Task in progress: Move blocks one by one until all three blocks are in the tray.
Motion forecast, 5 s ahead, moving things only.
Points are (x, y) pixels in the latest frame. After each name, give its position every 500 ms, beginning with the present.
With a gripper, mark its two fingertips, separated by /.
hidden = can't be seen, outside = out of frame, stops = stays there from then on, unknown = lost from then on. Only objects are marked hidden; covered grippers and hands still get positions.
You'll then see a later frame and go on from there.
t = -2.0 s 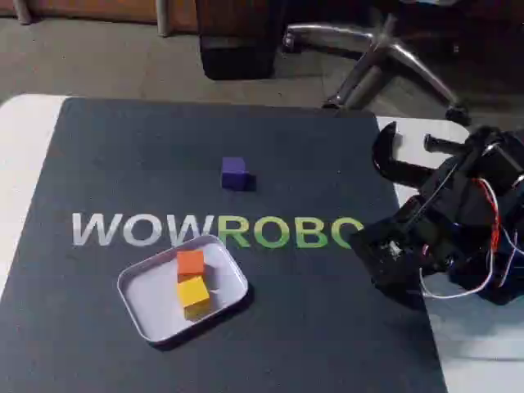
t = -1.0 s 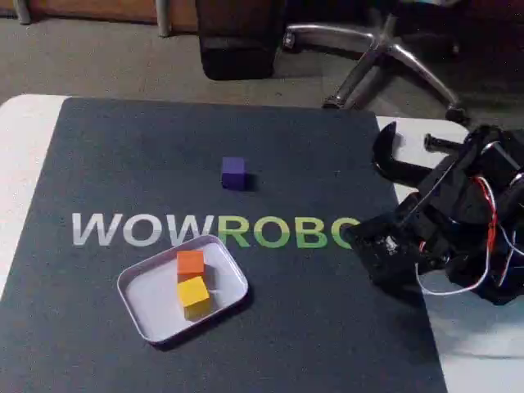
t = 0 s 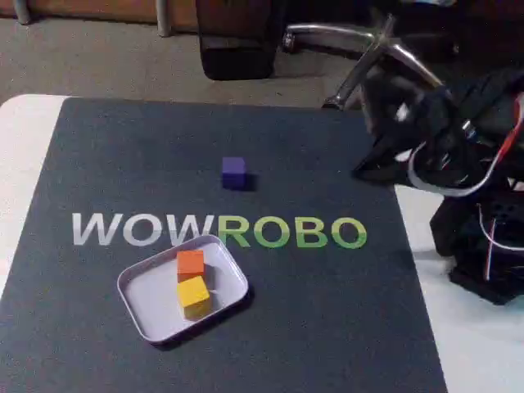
purple cube: (233, 174) (233, 174) (233, 174) (233, 174) (233, 174) (233, 174) (233, 174) (234, 173) (234, 173) (210, 160) (225, 192)
gripper: (354, 177)/(354, 177) (296, 149)/(296, 149) (244, 143)/(244, 143) (239, 138)/(237, 142) (235, 145)/(233, 161) (235, 147)/(233, 174) (233, 151)/(233, 179) (231, 162)/(233, 189) (231, 166)/(232, 181) (205, 154)/(205, 171) (219, 189)/(225, 210)

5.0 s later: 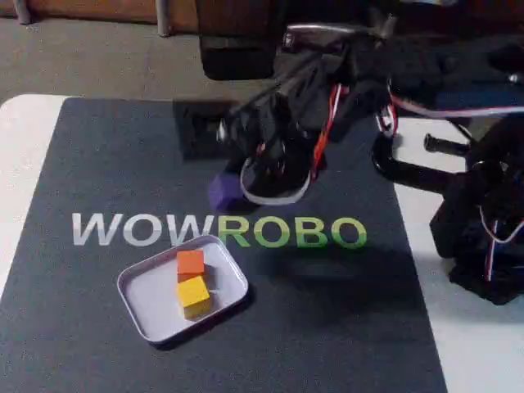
purple cube: (225, 192) (197, 230) (181, 252) (175, 265) (157, 279) (146, 287) stops
gripper: (219, 189)/(225, 210) (190, 224)/(194, 245) (173, 244)/(177, 265) (174, 254)/(179, 279) (177, 233)/(188, 293) (221, 161)/(221, 163) (271, 175)/(271, 175) (314, 227)/(314, 227) (339, 260)/(339, 260) (374, 282)/(374, 282) (376, 285)/(377, 285)

